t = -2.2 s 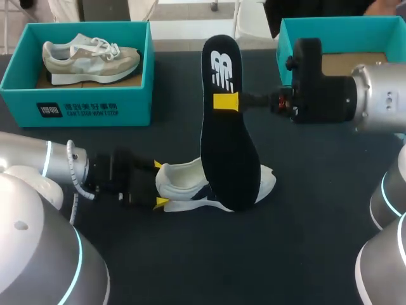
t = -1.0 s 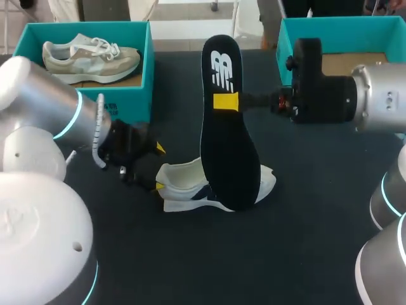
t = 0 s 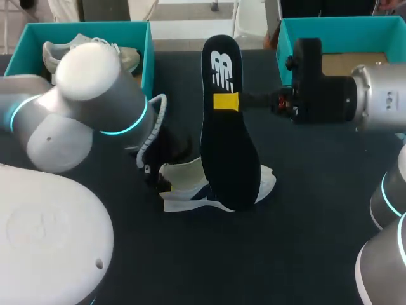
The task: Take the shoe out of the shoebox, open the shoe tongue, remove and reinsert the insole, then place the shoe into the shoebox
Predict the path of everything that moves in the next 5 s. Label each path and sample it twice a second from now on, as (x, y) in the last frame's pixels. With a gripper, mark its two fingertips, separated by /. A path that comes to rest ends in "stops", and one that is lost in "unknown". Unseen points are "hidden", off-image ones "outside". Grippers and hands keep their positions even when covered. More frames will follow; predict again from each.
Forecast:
white sneaker: (214, 184) (214, 184) (214, 184) (214, 184) (214, 184) (214, 184) (214, 184) (204, 171) (198, 167) (200, 173) (196, 184)
robot's left gripper: (170, 158)/(170, 190) (174, 159)/(174, 189) (176, 154)/(176, 183) (182, 151)/(184, 180) (201, 151)/(204, 172) (208, 164)/(209, 178) (208, 175)/(208, 176) (200, 158)/(199, 158) (200, 157)/(199, 158) (205, 160)/(204, 160) (203, 173)/(201, 173)

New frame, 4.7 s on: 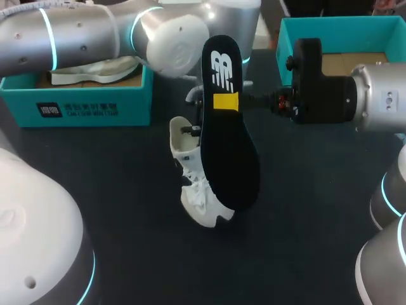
white sneaker: (200, 175) (197, 189) (199, 196) stops
black and blue insole: (227, 128) (227, 128) (227, 128) (227, 128) (236, 117) (250, 98) (251, 89) (247, 84) (239, 82) (232, 80) (204, 74)
robot's left gripper: (205, 165)/(204, 165) (203, 178)/(202, 178) (206, 188)/(205, 188) (230, 169)/(209, 170) (228, 118)/(195, 128) (204, 83)/(172, 101) (168, 64)/(141, 89) (154, 64)/(138, 96) (152, 66)/(140, 98) (148, 69)/(143, 97) (168, 71)/(166, 99)
robot's right gripper: (213, 105)/(213, 105) (213, 105)/(213, 105) (213, 105)/(213, 105) (213, 105)/(213, 105) (213, 105)/(213, 105) (241, 71)/(241, 72) (253, 59)/(253, 60) (237, 59)/(237, 60) (236, 59)/(236, 60) (229, 54)/(229, 55) (200, 50)/(200, 52)

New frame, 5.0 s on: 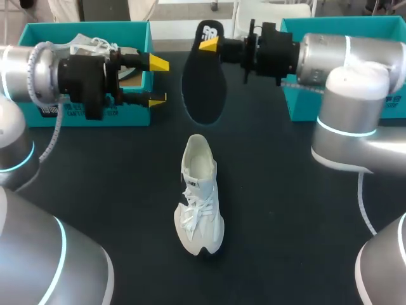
black and blue insole: (204, 74) (191, 72) (186, 76) (180, 76) (166, 79) (160, 81) (159, 81) (159, 81) (162, 83) (164, 88) (167, 82)
robot's left gripper: (168, 71)/(166, 99) (180, 68)/(180, 96) (188, 73)/(188, 85) (187, 75)/(187, 77) (169, 79)/(169, 81) (164, 80)/(165, 82) (164, 80)/(164, 82) (164, 80)/(164, 82) (167, 81)/(167, 83) (170, 89)/(170, 92) (171, 84)/(171, 87)
robot's right gripper: (200, 50)/(200, 52) (184, 51)/(184, 52) (179, 56)/(179, 57) (176, 58)/(177, 61) (193, 65)/(199, 87) (217, 63)/(224, 88) (233, 71)/(237, 98) (263, 65)/(262, 94) (257, 60)/(257, 89) stops

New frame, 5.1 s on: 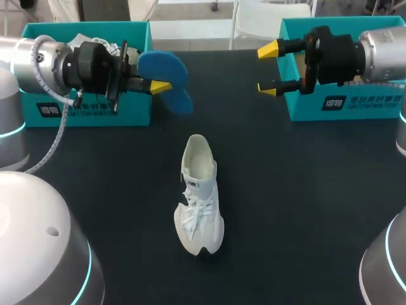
black and blue insole: (167, 80) (169, 75) (174, 83) (181, 95) (181, 97) (189, 100) (197, 103) (205, 105) stops
robot's left gripper: (171, 83)/(171, 86) (173, 81)/(172, 83) (177, 85)/(177, 85) (185, 90)/(184, 90) (185, 91)/(185, 90) (198, 96)/(198, 95) (208, 95)/(208, 93) stops
robot's right gripper: (257, 60)/(258, 89) (257, 60)/(258, 89) (257, 60)/(258, 89) (257, 60)/(258, 89) (257, 60)/(258, 89) (249, 62)/(260, 86) (234, 65)/(258, 87) (228, 65)/(258, 83) (210, 77)/(248, 91) (200, 75)/(242, 83) (180, 76)/(223, 80)

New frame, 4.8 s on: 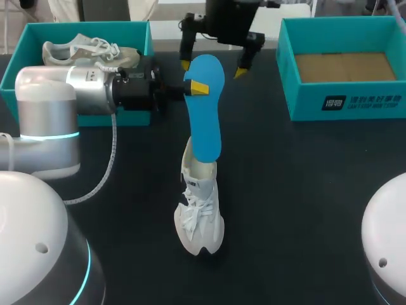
robot's right gripper: (188, 72)/(230, 78) (177, 78)/(220, 80) (176, 77)/(218, 80) (180, 75)/(222, 79) (200, 75)/(239, 86) (211, 73)/(246, 90) (216, 74)/(248, 91) (230, 82)/(253, 101) (227, 82)/(245, 102) (233, 83)/(247, 105) (252, 86)/(257, 110)

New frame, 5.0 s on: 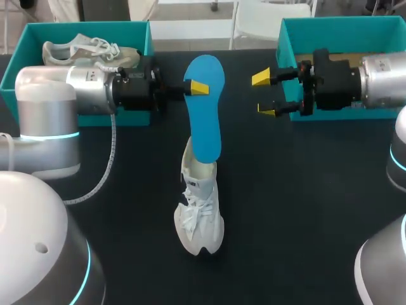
black and blue insole: (205, 105) (205, 105) (203, 90) (200, 76) (195, 68) (192, 70) (190, 82) (188, 93) (197, 94) (205, 94) (214, 94)
robot's left gripper: (208, 94)/(208, 93) (208, 94)/(208, 93) (207, 88)/(206, 87) (202, 77)/(201, 77) (198, 76)/(198, 77) (197, 76)/(196, 78) (193, 90)/(193, 92) (192, 95)/(193, 97) (193, 94)/(194, 95) (203, 98)/(203, 100) (217, 98)/(217, 99)
robot's right gripper: (252, 86)/(257, 110) (254, 88)/(256, 112) (254, 88)/(256, 112) (254, 88)/(256, 112) (254, 88)/(256, 112) (254, 88)/(256, 112) (254, 88)/(256, 112) (254, 87)/(256, 111) (254, 87)/(256, 111) (245, 90)/(249, 113) (224, 96)/(226, 112)

